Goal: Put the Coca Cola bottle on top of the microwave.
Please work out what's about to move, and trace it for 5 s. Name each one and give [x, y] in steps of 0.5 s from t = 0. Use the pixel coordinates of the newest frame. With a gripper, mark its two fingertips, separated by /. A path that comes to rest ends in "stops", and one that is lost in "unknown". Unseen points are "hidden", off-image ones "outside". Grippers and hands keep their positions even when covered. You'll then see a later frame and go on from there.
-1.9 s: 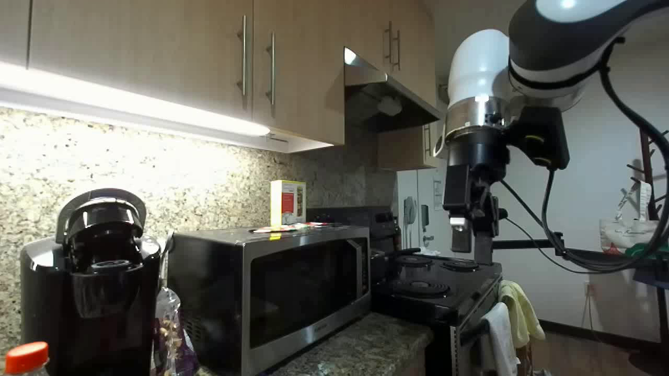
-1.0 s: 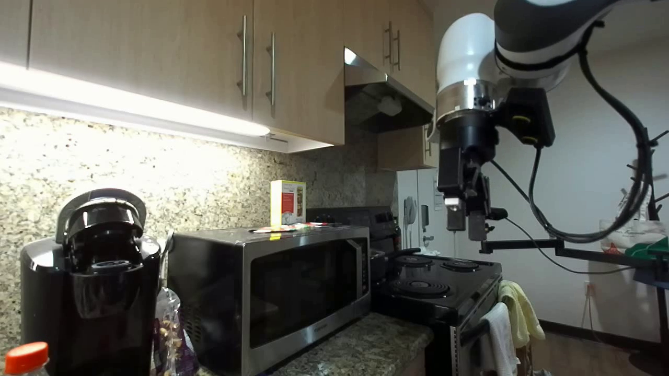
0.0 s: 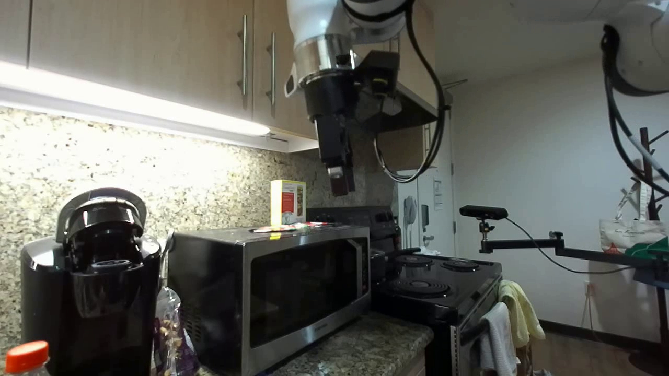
gripper: [350, 192]/[341, 197] [324, 194]/[317, 199] [306, 195]/[300, 202] [230, 222]/[231, 235] [171, 244]/[187, 258] [138, 261]/[181, 272] [123, 257]/[164, 272] [89, 293]/[141, 309] [69, 304]/[128, 320] [57, 333]/[117, 350] [54, 335]/[114, 353]

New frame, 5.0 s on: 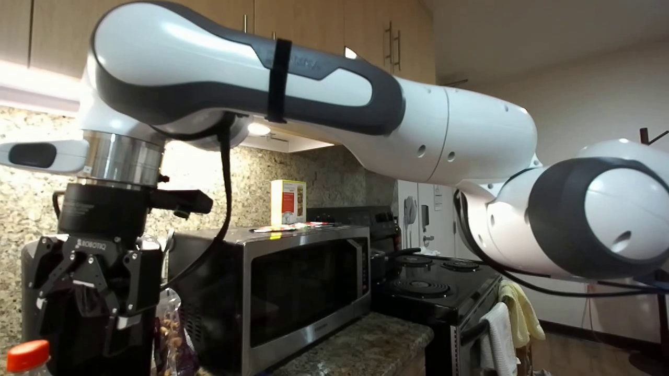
Coca-Cola bottle with red cap: [27, 361] [27, 361] [27, 361] [27, 363] [27, 361] [27, 363] [28, 366] [35, 367] [79, 347] [77, 327] [76, 323]
gripper: [54, 335]/[114, 353] [38, 332]/[68, 366] [44, 352]/outside [45, 371]/outside [49, 356]/outside [36, 347]/outside [29, 365]/outside [33, 373]/outside [90, 309]/[75, 324] [91, 264]/[65, 272] [97, 265]/[70, 273]

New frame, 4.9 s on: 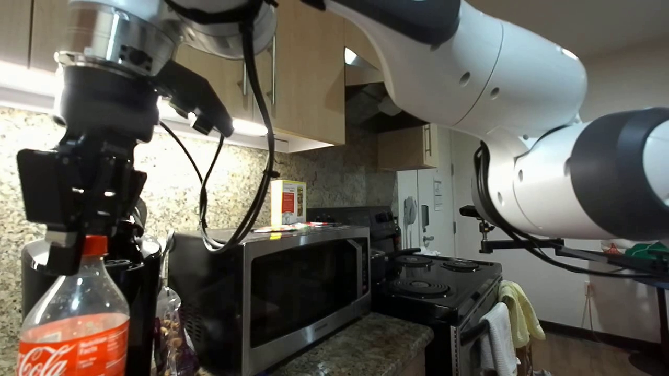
Coca-Cola bottle with red cap: [75, 326] [76, 313] [77, 301] [66, 284] [149, 257] [178, 226] [206, 196] [240, 167] [258, 155] [270, 164] [283, 173]
gripper: [92, 265]/[65, 274] [116, 235]/[85, 238] [124, 212]/[86, 209] [113, 196]/[73, 190] [181, 187]/[154, 184] [231, 162]/[210, 158] [235, 134]/[216, 128] [266, 127]/[250, 123] [280, 114]/[264, 109] [292, 128]/[275, 125] [300, 130]/[285, 128]

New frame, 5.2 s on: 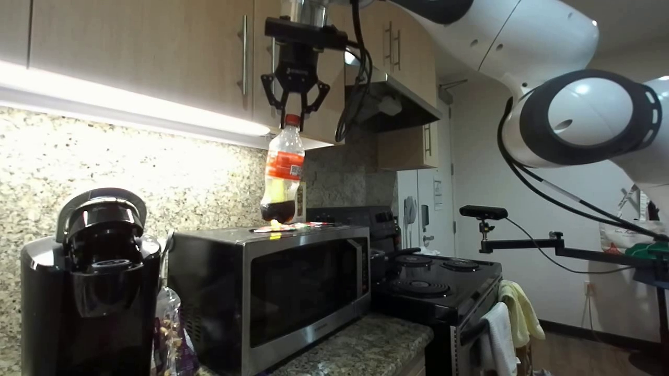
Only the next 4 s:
Coca-Cola bottle with red cap: [284, 172] [294, 182] [288, 182] [282, 183] [282, 186] [284, 188] [286, 191] stops
gripper: [300, 131]/[284, 129] [307, 143]/[293, 142] [302, 143]/[288, 141] [296, 149]/[282, 147] [296, 150]/[282, 148] [296, 150]/[282, 148] [299, 149]/[278, 146] [299, 142]/[264, 134] [303, 124]/[268, 114]

